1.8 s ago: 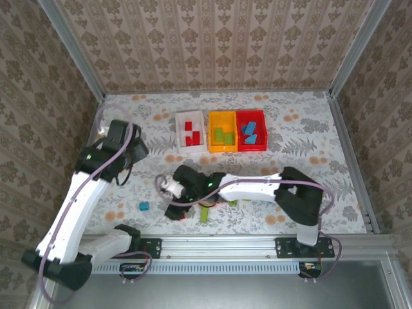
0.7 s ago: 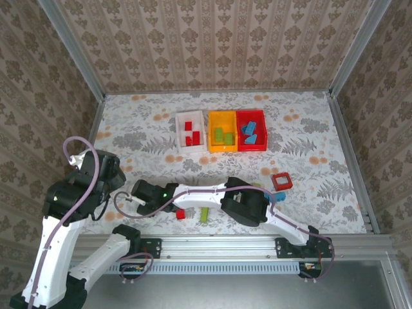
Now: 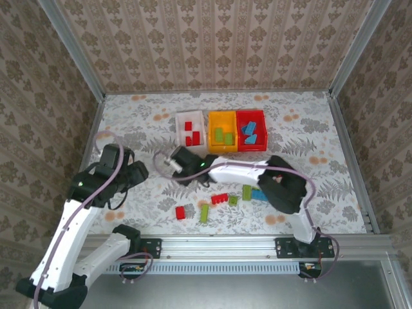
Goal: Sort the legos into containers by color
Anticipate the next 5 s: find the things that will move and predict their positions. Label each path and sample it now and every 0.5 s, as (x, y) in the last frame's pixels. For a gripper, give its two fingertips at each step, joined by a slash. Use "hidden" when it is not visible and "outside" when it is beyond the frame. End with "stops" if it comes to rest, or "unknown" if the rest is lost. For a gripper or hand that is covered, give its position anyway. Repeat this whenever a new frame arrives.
long red brick: (220, 198) (220, 198) (220, 198) (220, 198) (220, 198) (220, 198) (217, 193) (207, 166) (197, 138) (193, 127) (195, 127)
robot's left gripper: (129, 177)/(142, 170) (182, 154)/(194, 151) (195, 144)/(206, 141) (195, 147)/(208, 145) (214, 182)/(225, 193) (217, 194)/(224, 206) (217, 196)/(220, 200) (191, 143)/(196, 144) (188, 123)/(192, 123) (187, 125)/(198, 123) (180, 140)/(193, 139)
robot's right gripper: (177, 176)/(181, 172) (242, 126)/(248, 125) (246, 131)/(252, 131) (243, 128)/(257, 127) (242, 142)/(258, 141) (248, 161)/(265, 163) (247, 162)/(263, 164) (216, 163)/(229, 155) (199, 142)/(214, 133) (203, 144)/(219, 136) (204, 188)/(217, 176)

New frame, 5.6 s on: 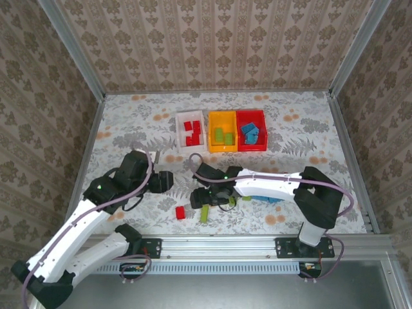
long narrow green brick: (204, 213) (204, 213) (210, 180) (216, 147) (221, 129) stops
robot's left gripper: (155, 177)/(170, 177) (149, 185)/(164, 186) (157, 181)/(171, 182) (179, 154)/(193, 154) (188, 147)/(202, 148) (194, 148)/(208, 150) (232, 159)/(244, 164) (265, 169)/(276, 177) (272, 171)/(282, 180) (276, 175)/(281, 180) (276, 172)/(278, 174)
robot's right gripper: (196, 204)/(213, 201) (198, 211)/(211, 211) (205, 199)/(210, 199) (217, 131)/(222, 132) (219, 121)/(224, 121) (220, 118)/(232, 118) (261, 134)/(277, 136) (298, 160)/(315, 168) (300, 171)/(318, 180) (301, 176)/(319, 185) (301, 176)/(318, 185)

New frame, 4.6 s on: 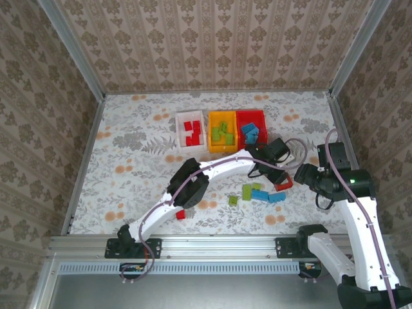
red window frame piece: (282, 182) (281, 174) (251, 157) (220, 140) (192, 124) (194, 127) (196, 132) (196, 136) hidden hidden hidden
robot's left gripper: (276, 175)/(280, 179) (274, 169)/(276, 171) (232, 128)/(235, 129) (180, 122)/(183, 122) (183, 121)/(185, 121) (184, 124)/(189, 124) (184, 125)/(194, 124) (183, 118)/(195, 117) (195, 134)/(209, 136) (224, 165)/(235, 173) (227, 163)/(238, 171)
robot's right gripper: (301, 176)/(319, 185) (301, 176)/(318, 185) (280, 164)/(295, 167) (218, 156)/(231, 152) (211, 149)/(224, 146) (220, 148)/(233, 147) (240, 153)/(255, 155) (242, 155)/(257, 157) (259, 162)/(275, 168) (275, 192)/(286, 206) (273, 193)/(276, 198)

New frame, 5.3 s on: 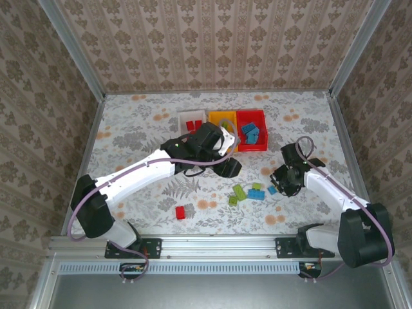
curved blue brick: (276, 187) (275, 181) (272, 177) (271, 175) (264, 152) hidden hidden hidden hidden hidden hidden
robot's left gripper: (228, 161)/(239, 169) (227, 159)/(238, 166) (228, 158)/(239, 164) (228, 157)/(239, 164) (227, 157)/(239, 163) (212, 136)/(225, 138) (185, 161)/(201, 161) (165, 210)/(185, 206) (177, 214)/(188, 212) (189, 166)/(195, 165) (192, 122)/(197, 121)
robot's right gripper: (274, 185)/(276, 186) (274, 177)/(274, 178) (271, 175)/(274, 177) (265, 170)/(278, 180) (267, 165)/(272, 168) (248, 119)/(253, 121) (243, 122)/(256, 126) (203, 156)/(218, 149) (207, 179)/(220, 172) (220, 150)/(235, 147) (223, 126)/(238, 127)

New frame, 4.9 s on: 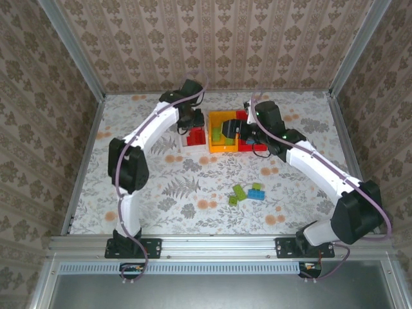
small green brick: (256, 186) (256, 186) (256, 186) hidden hidden hidden hidden (218, 142) stops
robot's left gripper: (192, 126)/(198, 125) (187, 124)/(195, 123) (185, 123)/(200, 120) (205, 153)/(220, 156) (208, 159)/(222, 163) (203, 146)/(219, 149) (198, 138)/(214, 140) (194, 142)/(210, 144) (196, 149)/(212, 152) (211, 165)/(225, 174) (222, 180)/(233, 192)
robot's right gripper: (223, 127)/(239, 128) (224, 130)/(239, 132) (241, 155)/(257, 159) (249, 181)/(264, 185) (252, 186)/(261, 188) (241, 158)/(247, 159) (220, 124)/(226, 125) (218, 136)/(226, 136) (222, 135)/(235, 135) (256, 174)/(270, 183) (257, 186)/(264, 202)

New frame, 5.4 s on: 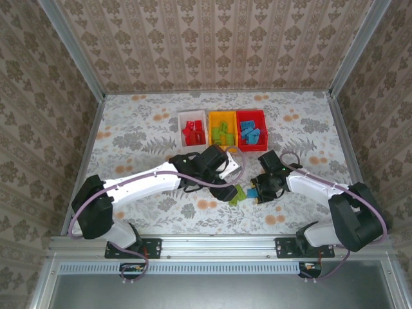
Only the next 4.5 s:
long blue brick: (256, 193) (253, 168) (251, 144) (250, 128) stops
robot's left gripper: (222, 181)/(233, 193) (217, 167)/(230, 176) (210, 150)/(225, 155) (210, 161)/(225, 165) (222, 197)/(236, 207) (224, 201)/(236, 210) (224, 199)/(231, 204) (208, 149)/(216, 151) (220, 132)/(228, 133) (217, 137)/(230, 138)
robot's right gripper: (253, 188)/(256, 199) (252, 158)/(255, 163) (247, 123)/(252, 125) (245, 124)/(258, 129) (255, 136)/(270, 142) (266, 166)/(281, 172) (267, 173)/(280, 178) (247, 181)/(259, 184) (242, 176)/(255, 178) (240, 177)/(256, 179)

